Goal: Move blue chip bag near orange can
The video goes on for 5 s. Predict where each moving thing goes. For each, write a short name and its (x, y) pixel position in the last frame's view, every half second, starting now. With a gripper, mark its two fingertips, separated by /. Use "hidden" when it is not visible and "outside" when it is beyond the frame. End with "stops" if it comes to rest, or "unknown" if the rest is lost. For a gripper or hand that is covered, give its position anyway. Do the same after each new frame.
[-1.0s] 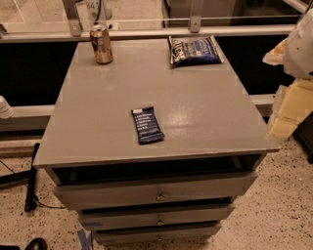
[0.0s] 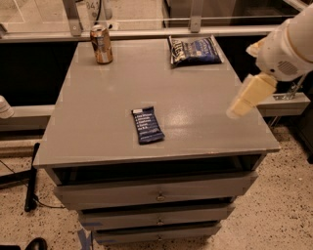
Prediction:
blue chip bag: (195, 51) (195, 51) (195, 51) (195, 51) (195, 51) (195, 51) (195, 51) (195, 50) (193, 46) (179, 43) (158, 41)
robot gripper: (231, 115)/(247, 50) (215, 87)/(241, 29) (214, 82)/(241, 23) (205, 79)/(234, 25) (186, 70)/(219, 25) (181, 66)/(212, 28) (181, 66)/(207, 34) (184, 61)/(204, 38) (190, 49)/(198, 38) (181, 39)/(184, 32) (161, 38)/(164, 30)

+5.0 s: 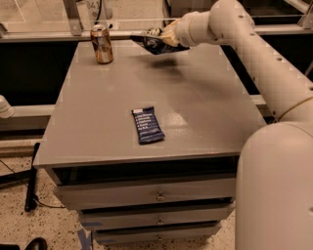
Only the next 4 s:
blue chip bag: (158, 41) (149, 42) (141, 43) (134, 46) (127, 48) (122, 53) (117, 58) (116, 60) (114, 62)
orange can: (101, 44) (101, 44) (100, 45) (97, 46) (94, 47) (86, 51) (77, 55) (73, 57) (69, 59)
robot gripper: (161, 38)/(164, 30) (151, 38)/(154, 31) (143, 40)/(146, 33) (136, 42)/(139, 35) (129, 44)/(132, 37) (124, 56)/(135, 34) (119, 68)/(138, 31) (132, 72)/(156, 33) (146, 75)/(174, 35)

